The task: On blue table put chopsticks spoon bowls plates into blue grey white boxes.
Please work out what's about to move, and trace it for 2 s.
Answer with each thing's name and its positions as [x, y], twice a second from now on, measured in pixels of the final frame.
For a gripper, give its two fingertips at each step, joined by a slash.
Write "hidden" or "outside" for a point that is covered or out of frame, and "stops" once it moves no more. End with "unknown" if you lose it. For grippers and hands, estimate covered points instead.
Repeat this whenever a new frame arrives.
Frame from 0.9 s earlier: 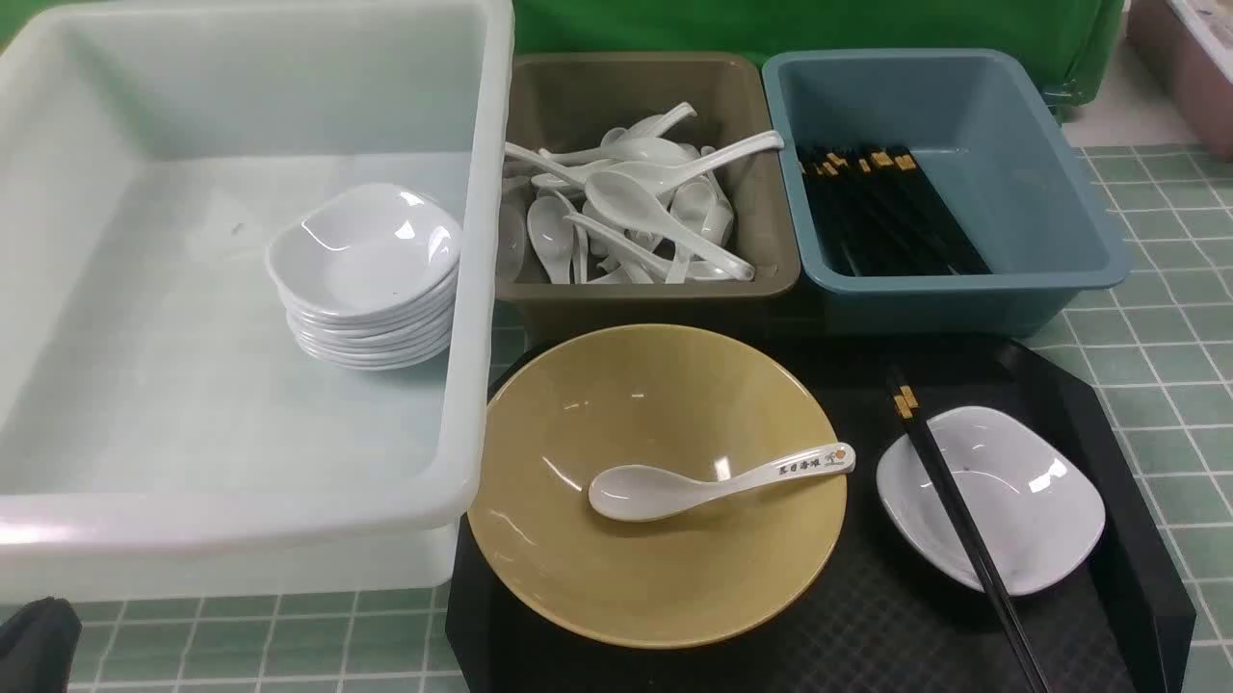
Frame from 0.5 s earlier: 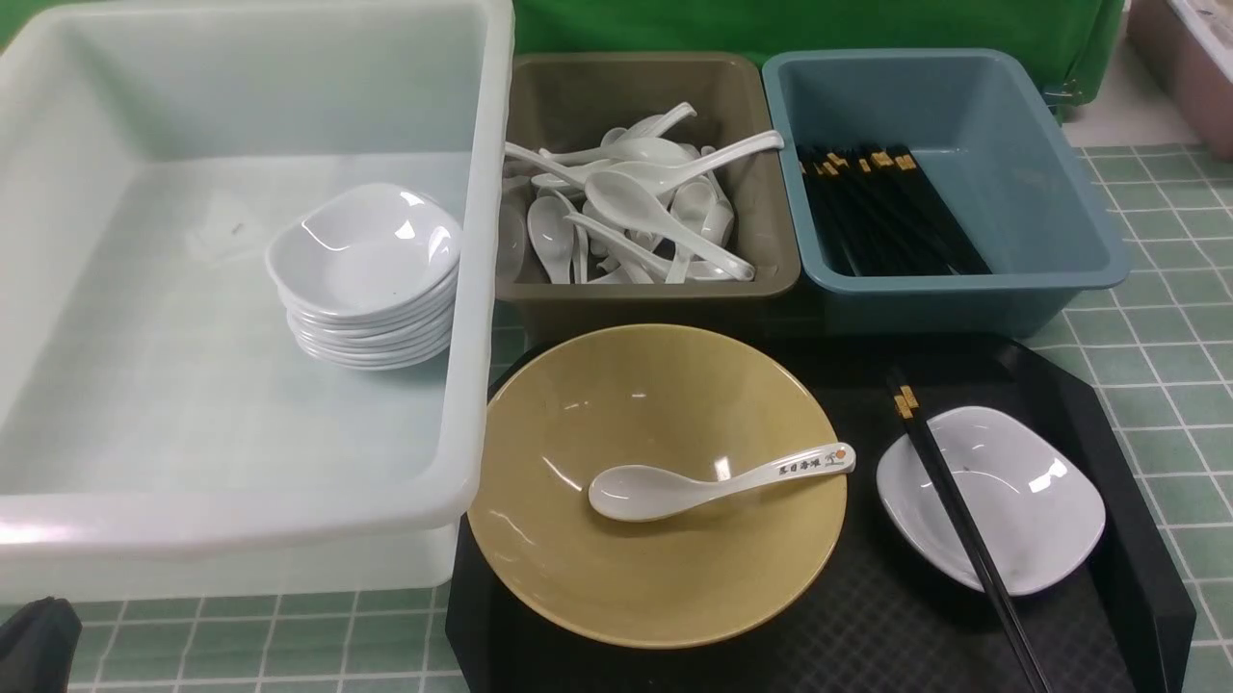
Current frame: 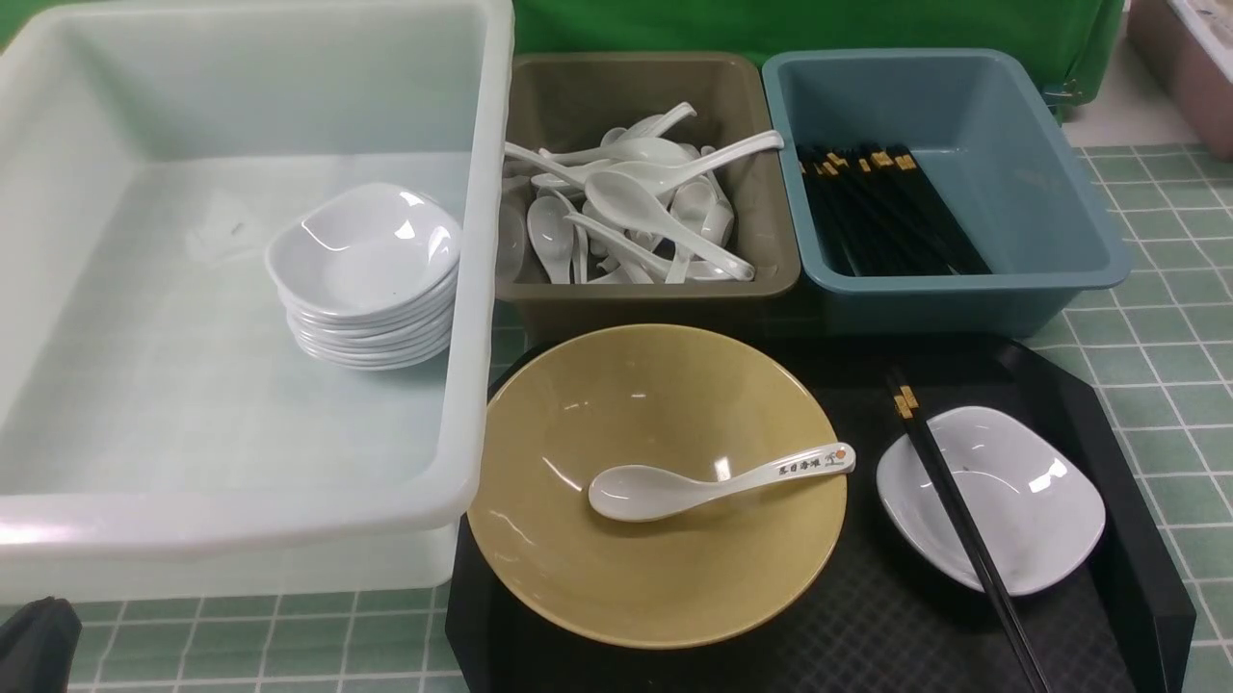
robot's left gripper: [64, 619]/[64, 619] [64, 619]/[64, 619] [64, 619]/[64, 619] [68, 616]/[68, 616] [135, 569]/[135, 569]

